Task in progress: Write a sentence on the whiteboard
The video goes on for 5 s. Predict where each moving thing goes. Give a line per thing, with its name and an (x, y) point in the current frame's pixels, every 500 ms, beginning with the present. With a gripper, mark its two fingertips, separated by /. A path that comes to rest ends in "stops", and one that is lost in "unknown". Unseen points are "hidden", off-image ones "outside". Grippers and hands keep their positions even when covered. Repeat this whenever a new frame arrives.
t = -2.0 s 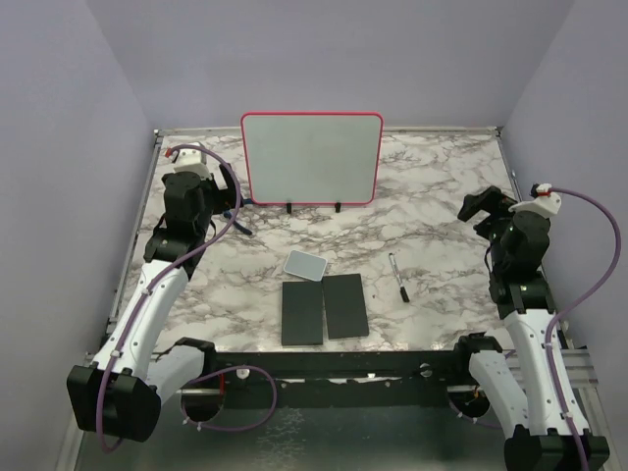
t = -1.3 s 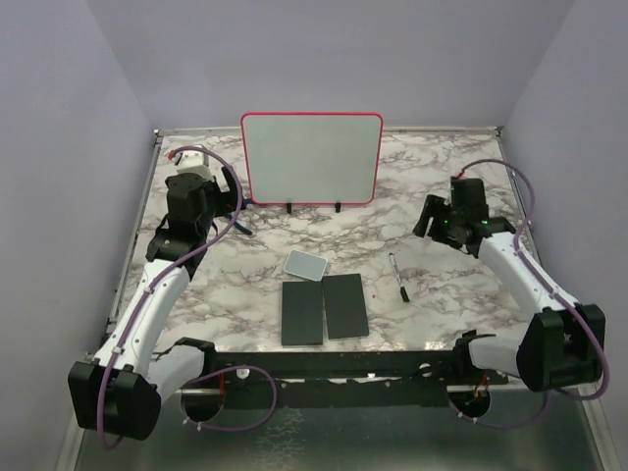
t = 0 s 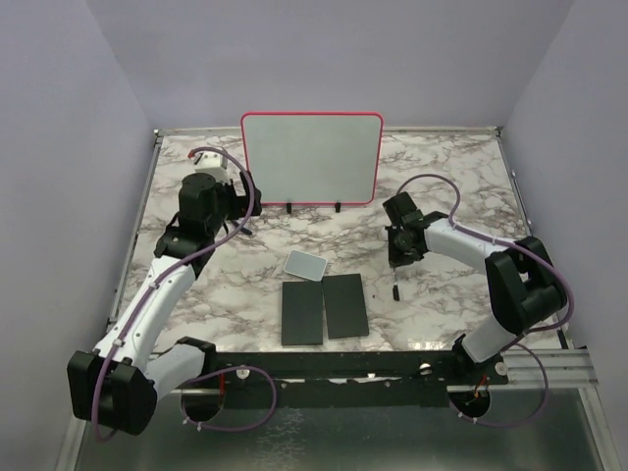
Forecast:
white marker pen: (394, 272) (390, 243) (378, 219) (371, 218) (371, 219) (371, 219) (372, 224) (382, 227) (421, 209) (445, 205) (439, 200)
black marker cap: (395, 292) (388, 266) (372, 245) (366, 243) (367, 244) (367, 245) (365, 251) (367, 266) hidden hidden hidden
robot's left gripper: (226, 193)/(260, 192) (305, 227)/(334, 234) (360, 256)/(380, 262) (371, 254)/(375, 255) (371, 253)/(379, 255) (374, 253)/(375, 253) (372, 258)/(374, 259) (373, 278)/(374, 279) (379, 281)/(381, 281) (400, 283)/(403, 284) (381, 276)/(406, 284)
robot's right gripper: (395, 264)/(395, 264) (391, 232)/(391, 232) (380, 206)/(380, 207) (372, 207)/(372, 207) (372, 209)/(373, 209) (368, 211)/(375, 211) (369, 214)/(370, 214) (387, 208)/(387, 208) (430, 183)/(430, 183) (454, 190)/(455, 191) (455, 193)/(455, 193)

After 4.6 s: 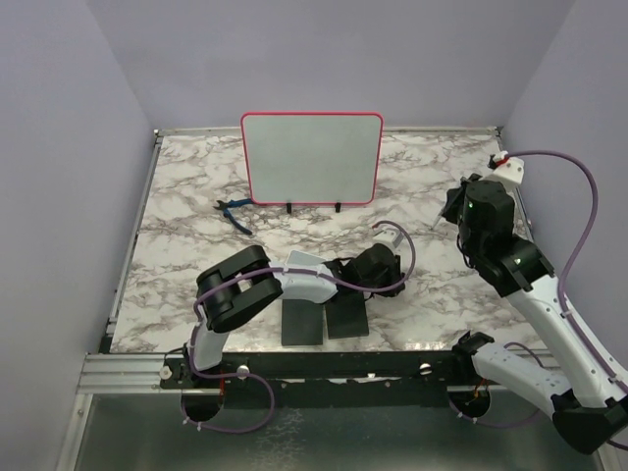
white marker pen: (446, 205) (437, 199) (423, 193) (402, 188) (382, 184) (365, 195) (349, 206) (339, 202) (326, 196) (322, 204) (323, 218)
robot's left gripper: (398, 284)/(403, 285) (378, 273)/(405, 281) (341, 227)/(370, 230) (337, 204)/(349, 183) (352, 209)/(352, 179) (360, 215)/(358, 182) (362, 206)/(361, 191) (357, 195)/(357, 194) (337, 184)/(337, 184) (323, 193)/(323, 193) (328, 205)/(328, 204)
robot's right gripper: (455, 192)/(455, 192) (453, 192)/(454, 192) (428, 181)/(428, 181) (402, 177)/(403, 176) (378, 181)/(378, 180) (358, 193)/(358, 192) (344, 206)/(345, 205) (338, 224)/(346, 203) (345, 220)/(363, 193) (332, 221)/(344, 216) (347, 241)/(357, 231)

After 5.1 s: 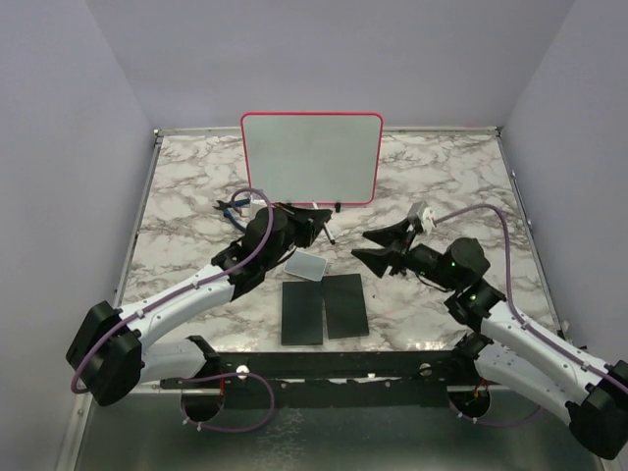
white marker pen: (323, 222) (328, 223) (329, 225) (327, 227) (327, 230) (330, 235) (331, 239) (328, 241) stops
robot's left gripper: (330, 213)/(330, 212) (339, 216)/(339, 215) (337, 216)/(337, 215) (335, 217)/(335, 217) (334, 218)/(334, 216) (326, 227)/(330, 213) (323, 224)/(325, 214) stops
robot's right gripper: (353, 249)/(363, 232) (334, 251)/(345, 227) (325, 240)/(334, 224) (324, 237)/(328, 228) (324, 235)/(327, 229) (327, 233)/(328, 231) (327, 236)/(328, 234) (321, 239)/(321, 237) (319, 244)/(323, 237) (316, 241)/(320, 234) (316, 235)/(317, 232)

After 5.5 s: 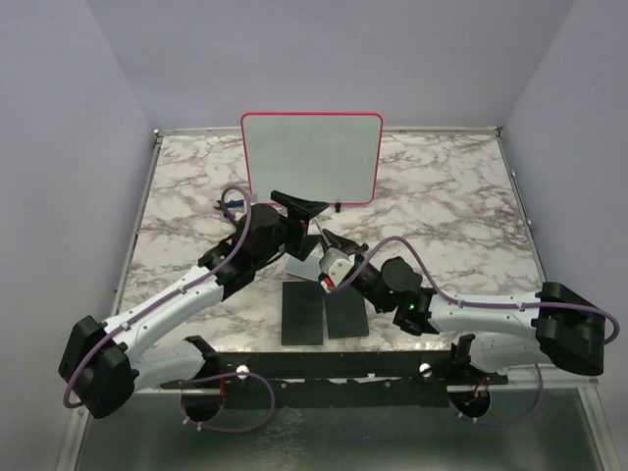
white marker pen: (325, 241) (357, 225) (384, 210) (391, 207) stops
red-framed whiteboard: (312, 158) (312, 158) (312, 158) (312, 158) (312, 158) (312, 158) (312, 158) (312, 158) (311, 159) (311, 167) (318, 182)
robot's left gripper: (320, 234)/(326, 204) (271, 223)/(283, 195) (269, 224)/(299, 216) (276, 220)/(298, 216) (281, 221)/(299, 219) (283, 215)/(298, 213) (285, 212)/(296, 211) (284, 209)/(292, 208) (287, 208)/(289, 208) (286, 217)/(288, 216) (294, 233)/(297, 233)
robot's right gripper: (319, 232)/(321, 230) (356, 215)/(358, 212) (381, 201)/(384, 199) (386, 202)/(389, 201) stops

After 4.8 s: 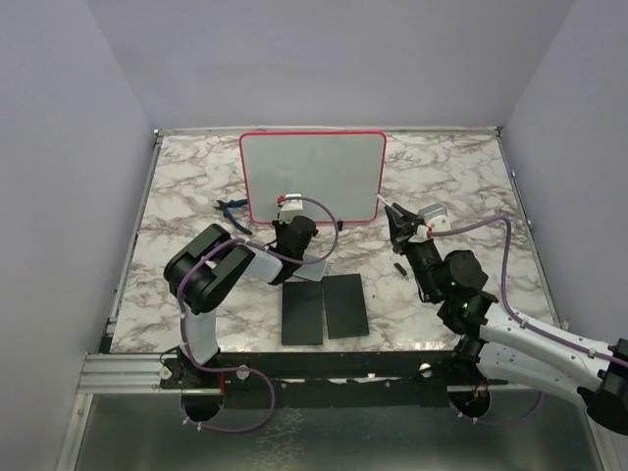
white marker pen: (391, 208) (395, 208) (396, 208) (398, 209) (399, 210) (398, 212) (386, 212) (350, 210) (309, 197) (293, 191) (287, 186)
red-framed whiteboard: (313, 177) (323, 189) (325, 197) stops
small light grey eraser: (305, 265) (307, 268) (308, 274) (308, 281) stops
robot's left gripper: (290, 227)/(292, 227) (297, 239)/(300, 239) (300, 249)/(303, 249) (295, 256)/(313, 258) (282, 257)/(310, 259) (286, 253)/(319, 258) (250, 194)/(282, 192) (233, 172)/(262, 170) (241, 169)/(260, 169) (251, 168)/(258, 168) (252, 168)/(256, 169)
robot's right gripper: (388, 204)/(391, 202) (390, 204)/(394, 202) (392, 203)/(395, 202) (394, 206)/(397, 205) (396, 206)/(399, 205) (395, 208)/(398, 207) (386, 209)/(389, 207) (341, 213)/(343, 211) (297, 195)/(299, 193) (283, 191)/(285, 189) (277, 182)/(279, 180)

